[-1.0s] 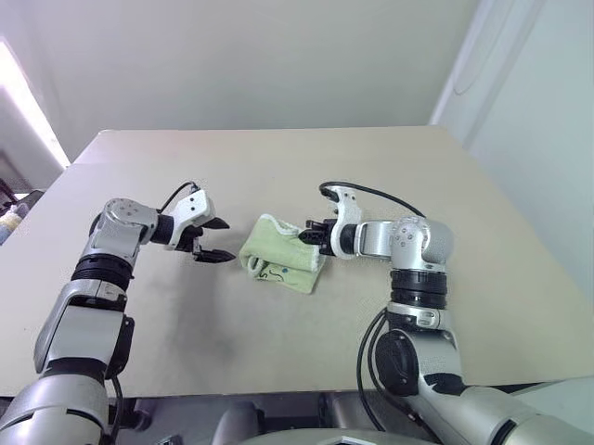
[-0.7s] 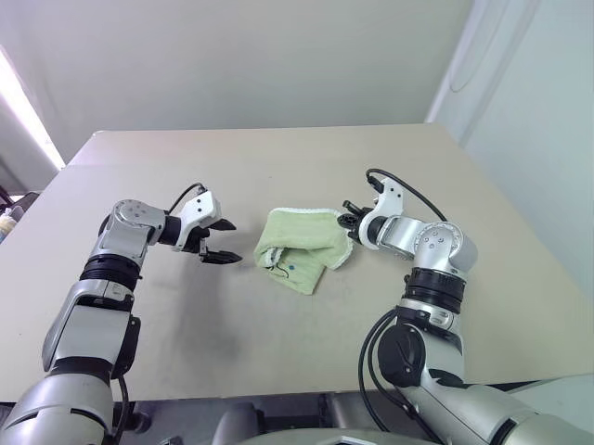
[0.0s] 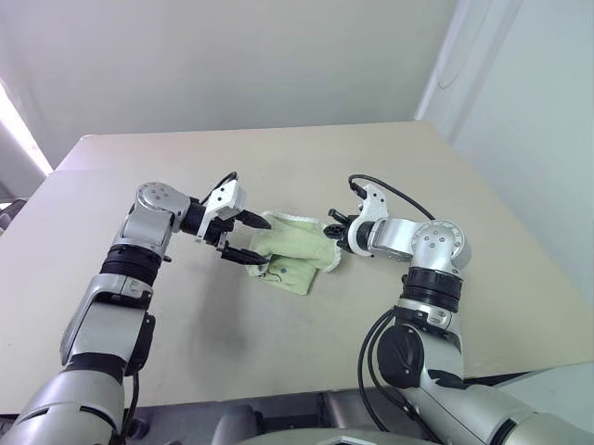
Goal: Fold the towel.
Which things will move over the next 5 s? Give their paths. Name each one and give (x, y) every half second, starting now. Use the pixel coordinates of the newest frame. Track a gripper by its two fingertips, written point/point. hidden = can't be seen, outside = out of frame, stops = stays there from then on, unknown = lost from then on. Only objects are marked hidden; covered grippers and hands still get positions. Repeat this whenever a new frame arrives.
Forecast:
light green towel: (293, 249) (291, 251) (286, 254) (275, 262) (265, 263) (265, 262) (267, 261) stops
left gripper: (272, 227)/(270, 261) (264, 245)/(264, 273) (250, 250)/(256, 261) (240, 262)/(244, 273) (236, 258)/(232, 291) (229, 261)/(226, 297) (230, 262)/(226, 299) (236, 235)/(235, 266) (254, 231)/(257, 258) (247, 232)/(251, 259) (241, 233)/(245, 260)
right gripper: (323, 231)/(326, 233) (322, 228)/(325, 230) (321, 233)/(324, 235) (308, 251)/(311, 253) (288, 261)/(291, 261) (273, 245)/(276, 247) (285, 240)/(290, 238) (275, 225)/(297, 211) (271, 246)/(293, 227) (275, 250)/(298, 233) (278, 254)/(304, 238)

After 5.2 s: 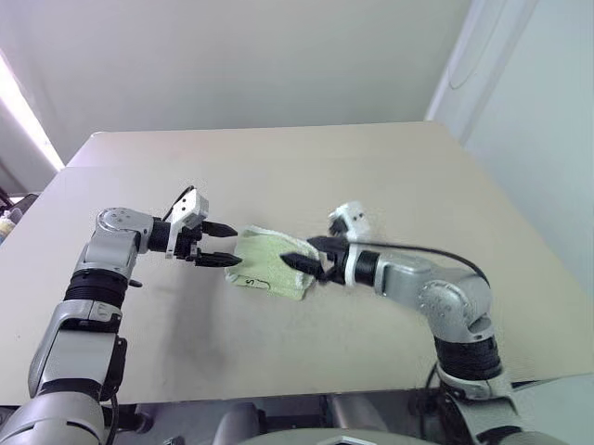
light green towel: (271, 262) (271, 262) (271, 262) (273, 260) (274, 257) (280, 242) (345, 204) (396, 206) (403, 221) stops
right gripper: (279, 256)/(306, 240) (272, 284)/(290, 252) (268, 295)/(280, 259) (270, 289)/(277, 253) (274, 280)/(278, 258) (283, 257)/(286, 248) (345, 213)/(348, 207) (385, 216)/(389, 210) (389, 216)/(406, 208) (382, 210)/(407, 199) (376, 221)/(389, 211)

